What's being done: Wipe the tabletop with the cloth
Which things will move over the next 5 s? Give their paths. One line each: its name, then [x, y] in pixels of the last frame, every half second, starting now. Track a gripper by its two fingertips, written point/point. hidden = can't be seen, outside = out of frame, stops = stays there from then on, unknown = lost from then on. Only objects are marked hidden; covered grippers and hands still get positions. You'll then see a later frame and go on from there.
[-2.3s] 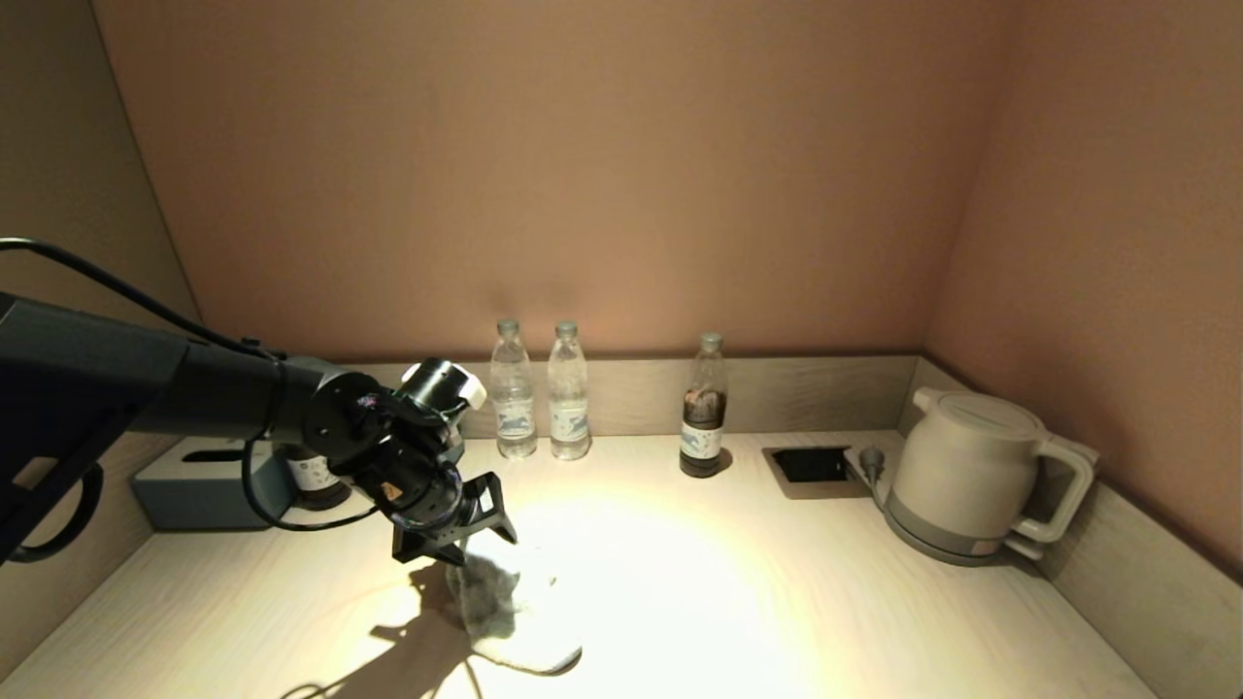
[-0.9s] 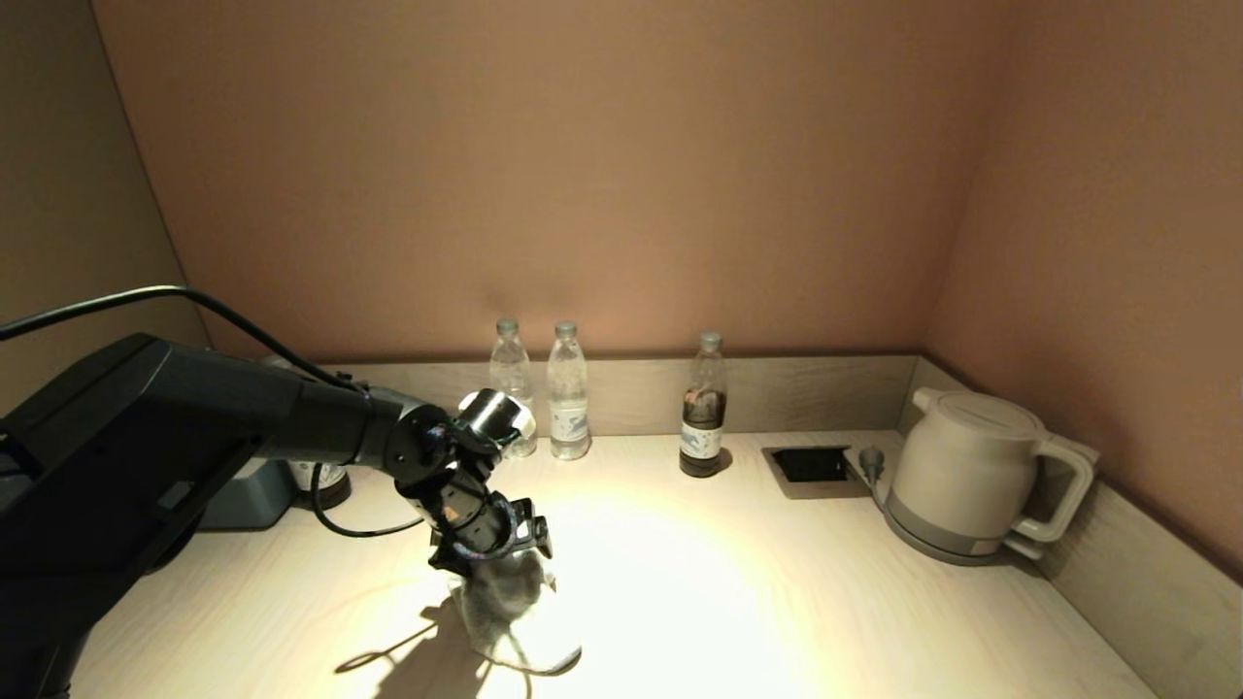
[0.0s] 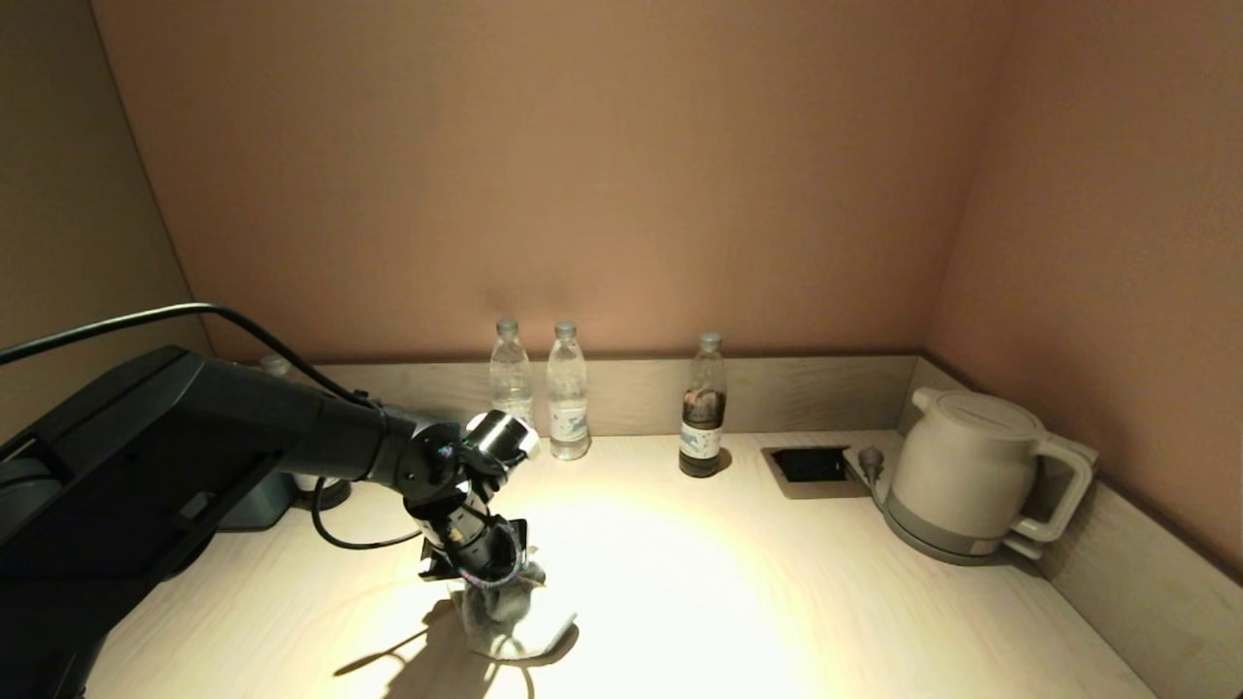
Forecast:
light grey cloth: [513, 606] [468, 597] [400, 606] [316, 639] [237, 659] [224, 646] [291, 629] [372, 607] [430, 584] [363, 583] [303, 601]
robot's left gripper: [492, 570]/[496, 570] [451, 571]/[454, 570] [383, 586]/[387, 586] [278, 636]/[282, 635] [186, 660]/[191, 659] [192, 623]/[197, 622] [268, 602]/[272, 600] [384, 575]/[388, 574] [432, 539]/[435, 539] [344, 557]/[348, 556] [250, 577]/[254, 576]

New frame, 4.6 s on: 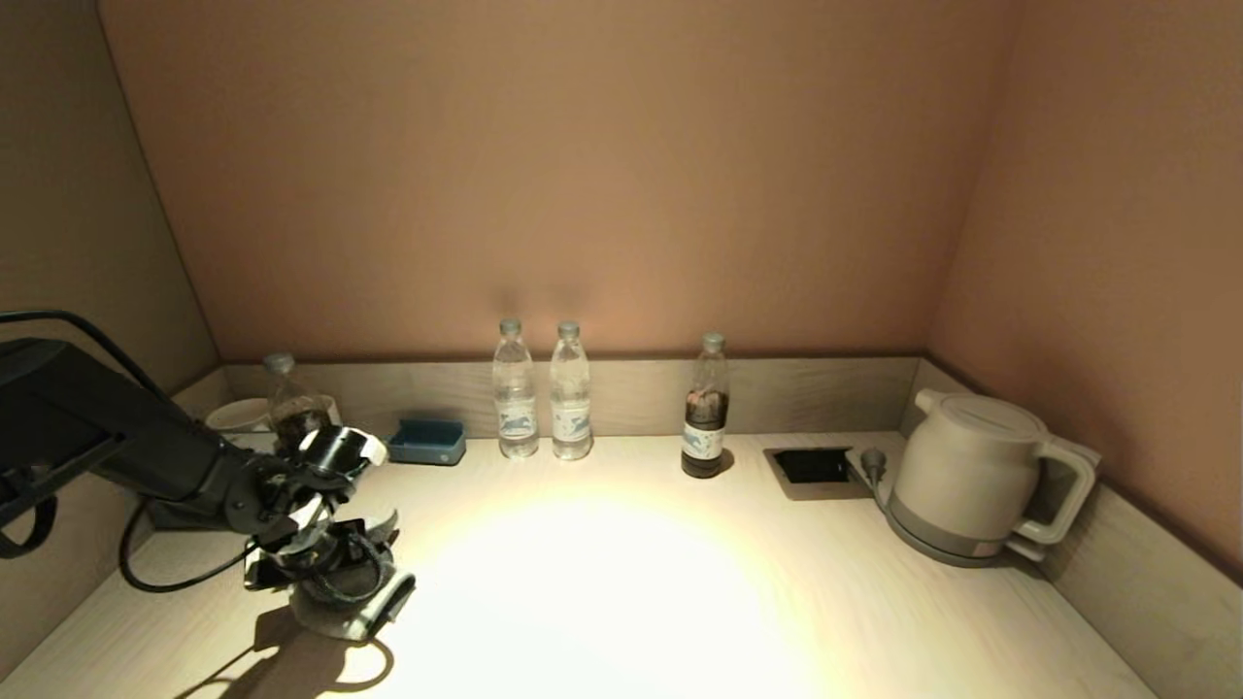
light grey cloth: [350, 582] [292, 606] [234, 629] [185, 650] [248, 642] [313, 635] [398, 637] [484, 639] [484, 557] [279, 401] [35, 472]
robot's left gripper: [323, 561]/[327, 560] [223, 590]/[227, 589] [120, 665]/[126, 664] [144, 637]/[149, 636] [223, 611]/[228, 610] [336, 608]/[340, 608] [416, 620]/[420, 620] [495, 603]/[498, 604] [472, 526]/[476, 527] [236, 367]/[241, 367] outside

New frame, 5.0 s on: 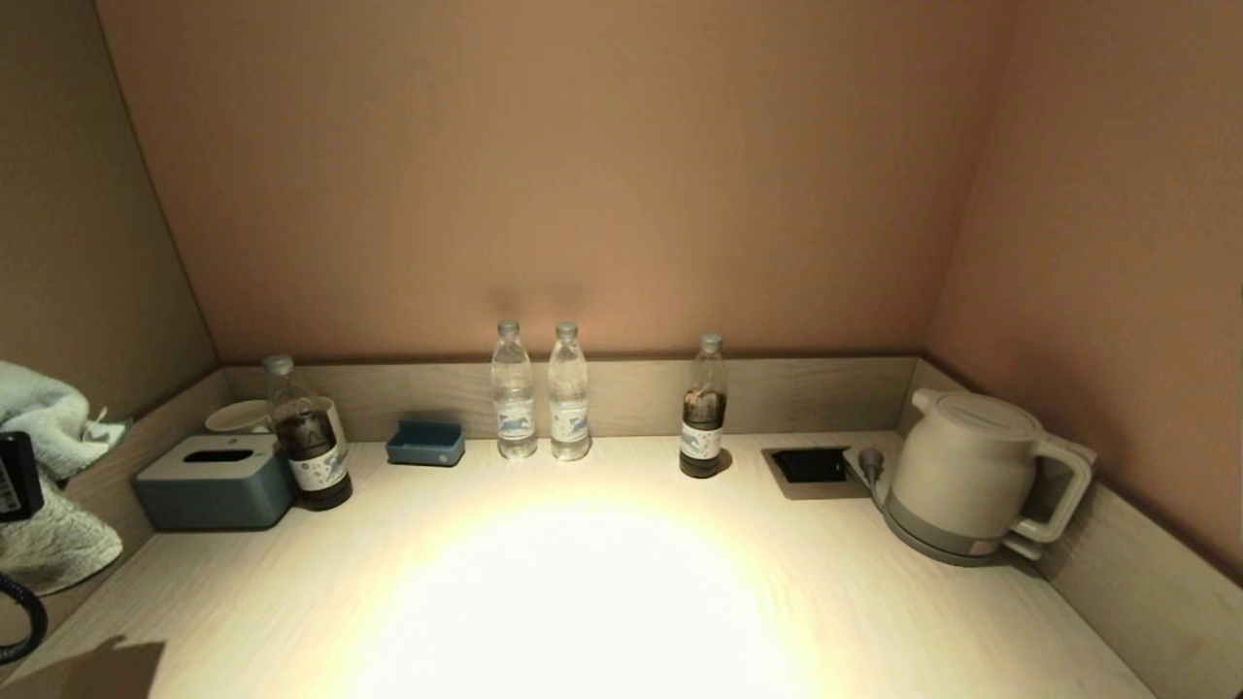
light grey cloth: [35, 472] [22, 525] [10, 579] [31, 589] [47, 559] [87, 552] [114, 566] [132, 591] stops
robot's left gripper: outside outside outside outside [15, 507]/[21, 506] [52, 483]/[58, 481] [66, 509]/[72, 507] [29, 511]/[104, 490] outside/[117, 453] [118, 457]/[135, 454] [148, 468]/[152, 468]

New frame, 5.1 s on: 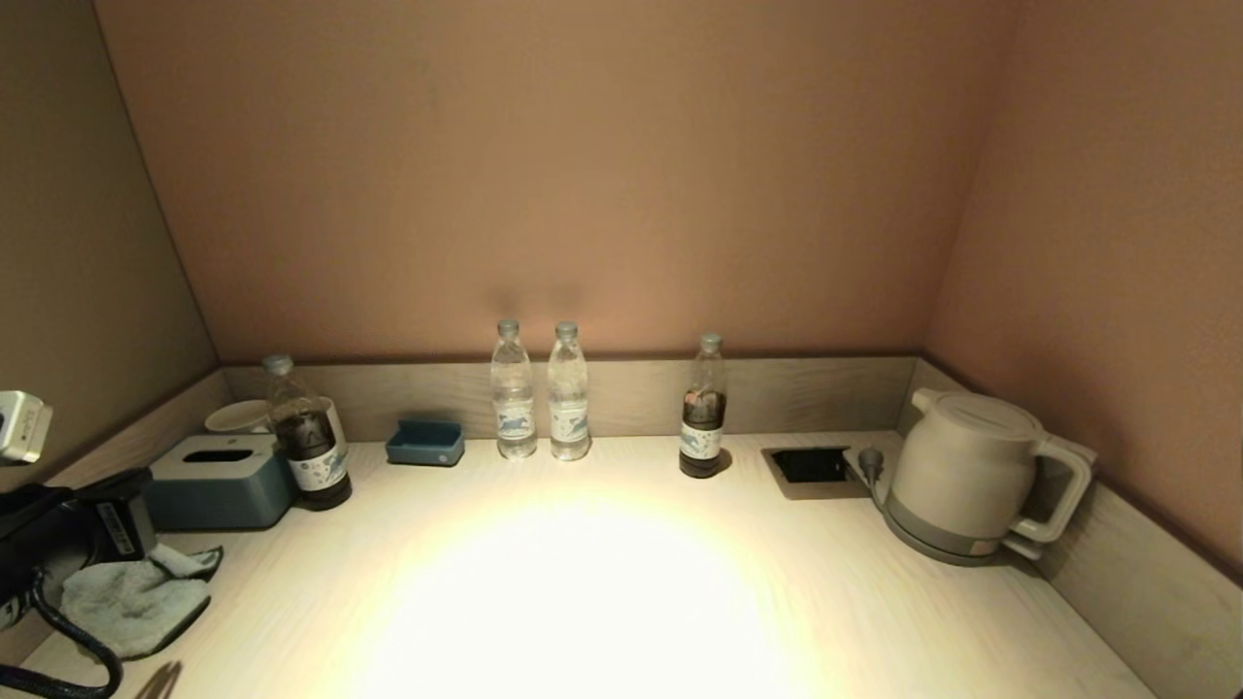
robot's left gripper: [146, 467]/[150, 467] [114, 489]/[118, 489] outside outside outside outside outside outside stops

